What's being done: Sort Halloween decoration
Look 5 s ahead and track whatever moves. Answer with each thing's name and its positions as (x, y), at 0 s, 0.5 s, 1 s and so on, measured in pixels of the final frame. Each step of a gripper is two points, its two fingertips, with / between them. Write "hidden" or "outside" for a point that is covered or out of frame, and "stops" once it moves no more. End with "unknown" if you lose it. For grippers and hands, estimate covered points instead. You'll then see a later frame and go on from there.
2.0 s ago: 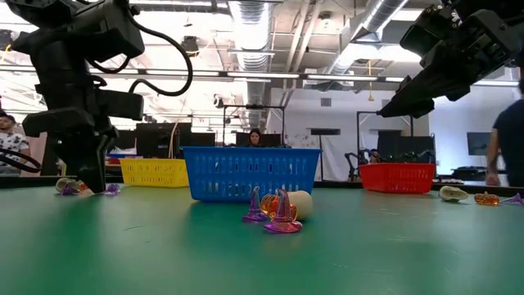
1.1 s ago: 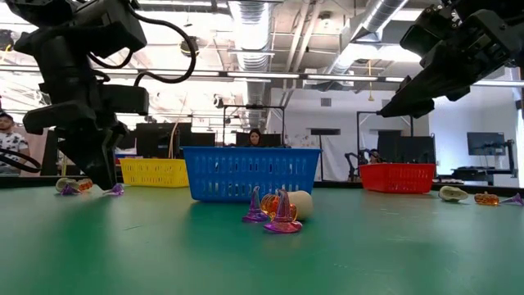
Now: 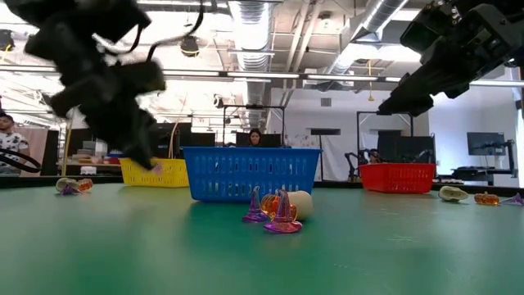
purple witch hat: (156, 168) (273, 127) (344, 102) hidden hidden hidden hidden hidden hidden hidden hidden
small white skull: (453, 194) (453, 194) (453, 194) (453, 194) (453, 194) (453, 194) (453, 194) (453, 194) (453, 194) (321, 186) (358, 195)
robot's left gripper: (148, 171)/(148, 171) (267, 79)/(267, 79) (367, 127)/(367, 127) (387, 144)/(390, 143) (331, 120)/(337, 121) (207, 50)/(211, 51) (207, 69)/(208, 66) (197, 48)/(197, 42) stops
robot's right gripper: (393, 94)/(381, 108) (404, 45)/(389, 64) outside outside outside (411, 53)/(394, 71) (462, 154)/(461, 156) (442, 191)/(450, 190) (445, 201)/(452, 199) (323, 108)/(324, 112) (326, 124)/(325, 126)

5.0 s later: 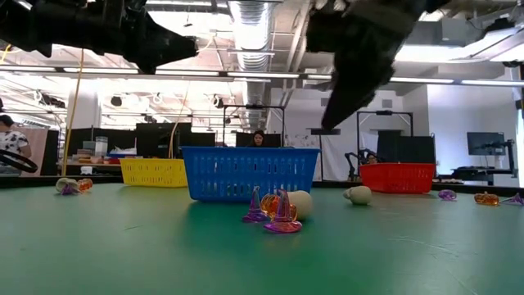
robot's right gripper: (326, 124)/(325, 126) (347, 169)/(349, 175) (344, 204)/(352, 202) (352, 194)/(355, 193) (302, 109)/(306, 112) (257, 112)/(265, 119) (357, 99)/(355, 109) (426, 122)/(421, 129) (497, 147)/(491, 146) (521, 183)/(511, 176) (518, 203)/(510, 195)

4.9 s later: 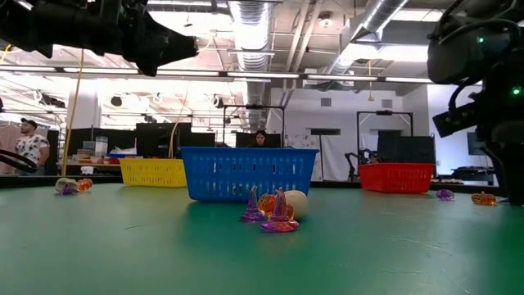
robot's right gripper: (519, 203)/(511, 195) (515, 201)/(512, 198) (502, 188)/(502, 188) outside outside outside outside outside outside outside outside

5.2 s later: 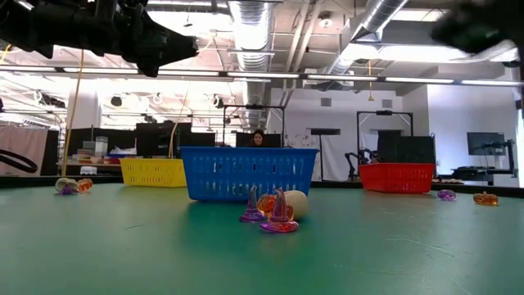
robot's left gripper: (196, 51)/(194, 43) (196, 54)/(193, 47) (196, 54)/(193, 47) (196, 54)/(193, 47) (195, 56)/(193, 50) (195, 56)/(193, 50) (195, 59)/(193, 54) stops
robot's right gripper: outside (387, 92)/(387, 92) (388, 144)/(388, 143) (393, 141)/(396, 139) (446, 142)/(448, 144) (476, 174)/(479, 171) outside outside outside outside outside

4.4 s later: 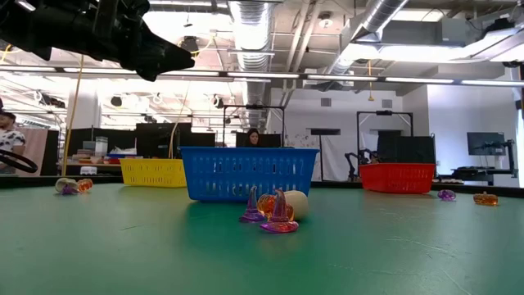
purple witch hat: hidden hidden hidden (446, 121) (408, 145) hidden hidden hidden hidden hidden hidden
robot's left gripper: (194, 62)/(192, 56) (194, 62)/(192, 57) (194, 63)/(192, 57) (194, 63)/(192, 58) (194, 63)/(192, 58) (192, 73)/(189, 68) (138, 132)/(141, 129) (90, 178)/(99, 177) (78, 192)/(86, 193) (82, 192)/(85, 193) (157, 141)/(160, 142)
robot's right gripper: outside outside outside (499, 124)/(498, 124) (398, 147)/(399, 146) (396, 153)/(401, 151) (345, 96)/(347, 100) (358, 101)/(354, 107) (361, 107)/(356, 112) stops

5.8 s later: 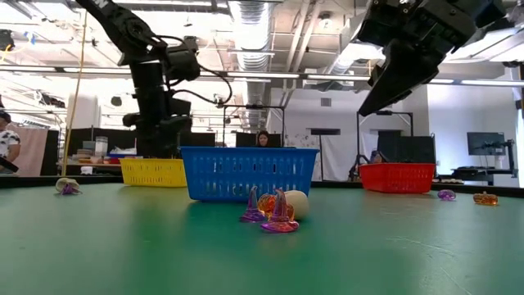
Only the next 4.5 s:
robot's left gripper: (159, 158)/(169, 160) (240, 145)/(250, 140) (263, 181)/(275, 180) (266, 181)/(276, 178) (276, 179)/(286, 179) (280, 186)/(290, 186) (279, 188)/(288, 189) (289, 187)/(295, 188) stops
robot's right gripper: (366, 107)/(361, 113) (357, 112)/(354, 116) (370, 109)/(366, 115) (381, 113)/(375, 119) stops

